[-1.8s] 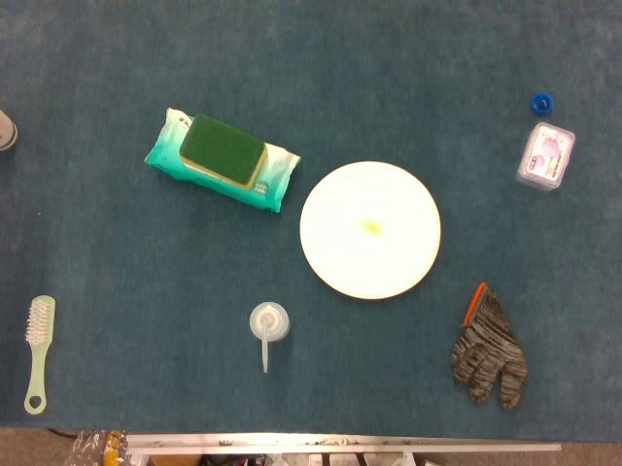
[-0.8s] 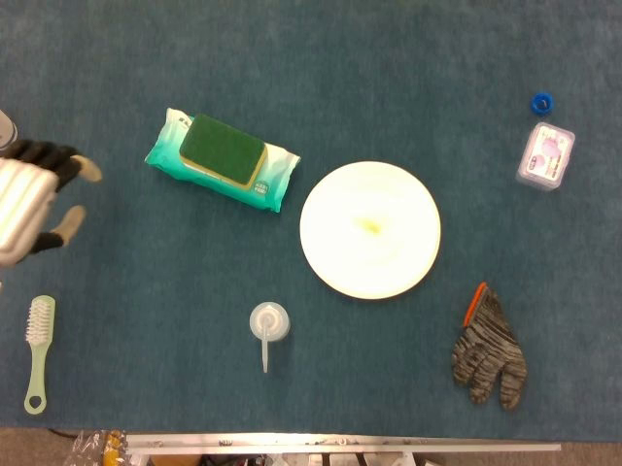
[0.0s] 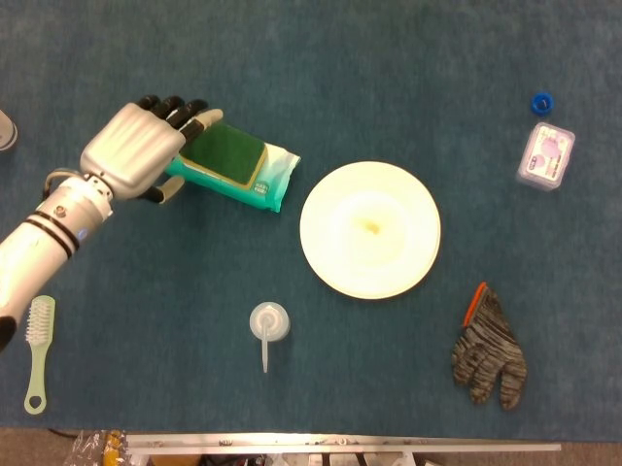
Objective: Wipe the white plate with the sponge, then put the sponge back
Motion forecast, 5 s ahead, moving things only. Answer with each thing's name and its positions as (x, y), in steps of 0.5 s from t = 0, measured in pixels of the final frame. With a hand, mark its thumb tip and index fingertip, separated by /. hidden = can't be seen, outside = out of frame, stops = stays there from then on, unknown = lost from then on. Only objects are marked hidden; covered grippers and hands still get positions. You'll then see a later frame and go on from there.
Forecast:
green and yellow sponge: (223, 151) (223, 151) (223, 151) (221, 152) (217, 152) (216, 161) (239, 187) (267, 214) (304, 223) (331, 220) (336, 216)
five-fingered robot hand: (181, 180)/(220, 115) (177, 175)/(213, 111) (178, 170)/(211, 108) (181, 169)/(207, 113) (180, 169)/(199, 117) (182, 187)/(189, 133) (203, 212)/(214, 161) (230, 232)/(251, 185) (269, 238)/(293, 193) (297, 234)/(323, 190) (304, 232)/(329, 189)

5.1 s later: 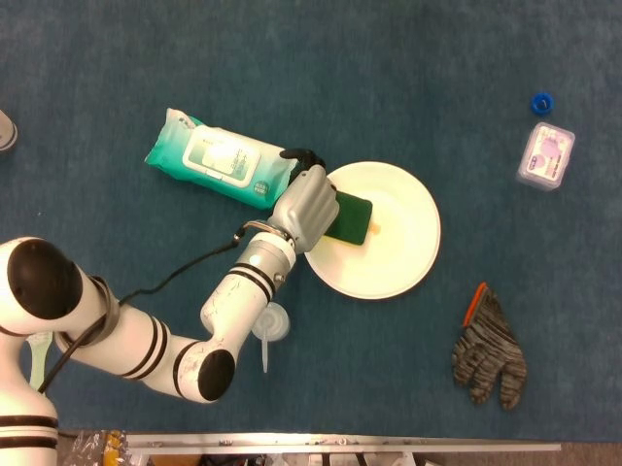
green and yellow sponge: (336, 216) (354, 233) (344, 217) (338, 210) (344, 223) (330, 206) (336, 221) (341, 212) (283, 193) (227, 191) (231, 181)
white plate: (370, 230) (370, 230) (370, 230) (370, 230) (370, 230) (370, 230) (376, 243) (378, 248) stops
five-fingered robot hand: (304, 232)/(329, 188) (322, 249)/(346, 205) (313, 234)/(336, 190) (307, 228)/(330, 183) (312, 241)/(335, 196) (298, 224)/(322, 180) (305, 239)/(328, 194) (307, 229)/(335, 183) (250, 213)/(270, 165) (195, 214)/(210, 165) (199, 205)/(212, 155)

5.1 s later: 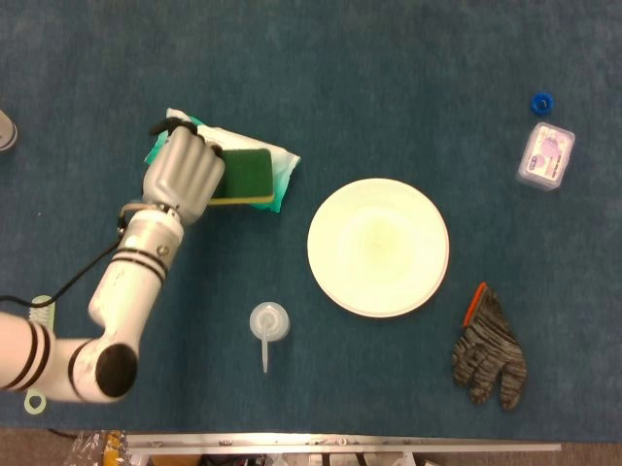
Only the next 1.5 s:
green and yellow sponge: (234, 177) (240, 143) (251, 107) (254, 94)
five-fingered robot hand: (202, 201)/(216, 150) (206, 182)/(214, 111) (181, 158)/(196, 78) (66, 190)/(72, 109)

